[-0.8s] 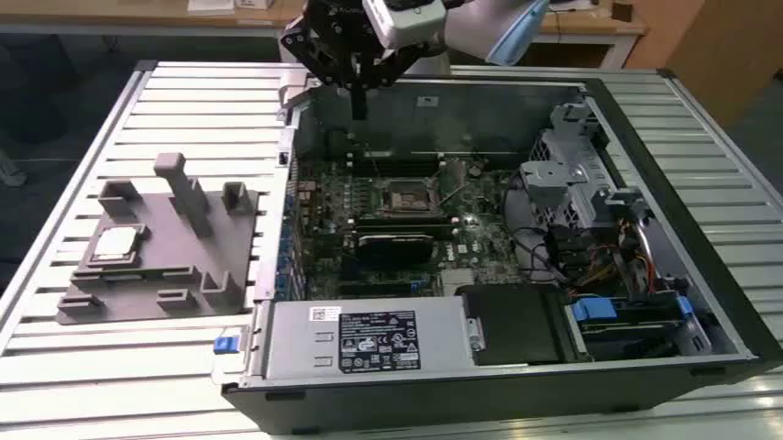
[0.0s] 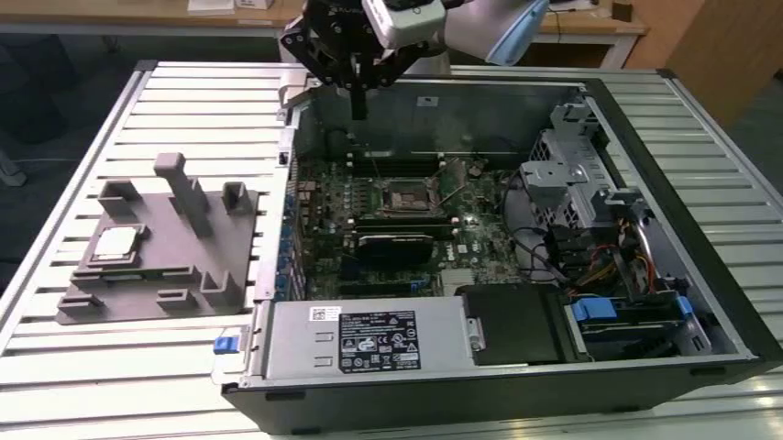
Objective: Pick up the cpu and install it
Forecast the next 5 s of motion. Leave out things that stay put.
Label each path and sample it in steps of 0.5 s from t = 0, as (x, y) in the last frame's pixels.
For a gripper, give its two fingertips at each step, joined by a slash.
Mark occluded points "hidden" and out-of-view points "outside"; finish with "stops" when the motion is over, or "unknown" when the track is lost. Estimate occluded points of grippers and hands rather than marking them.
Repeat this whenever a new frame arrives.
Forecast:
gripper: (360, 125)/(360, 125) (357, 125)/(356, 125) (352, 125)/(351, 125) (344, 125)/(344, 125) (338, 125)/(337, 125) (322, 125)/(321, 125) (316, 125)/(316, 125) (312, 125)/(311, 125) (306, 125)/(306, 125) (299, 125)/(299, 125) (291, 125)/(291, 125)

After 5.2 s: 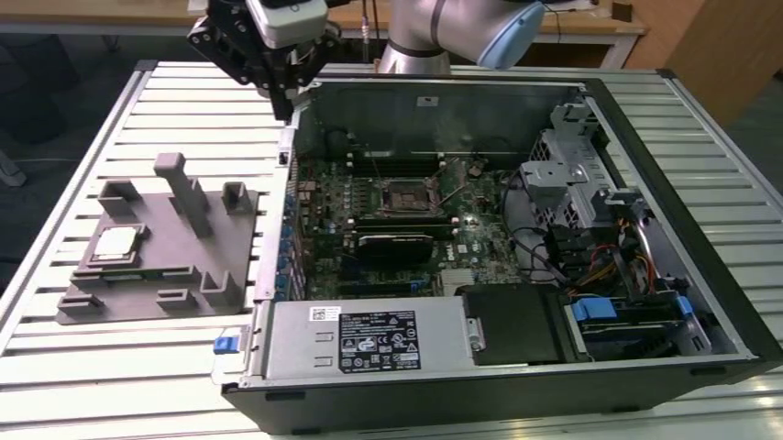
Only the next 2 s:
gripper: (288, 125)/(287, 125) (278, 125)/(277, 125) (267, 126)/(267, 126) (253, 126)/(252, 126) (226, 127)/(226, 127)

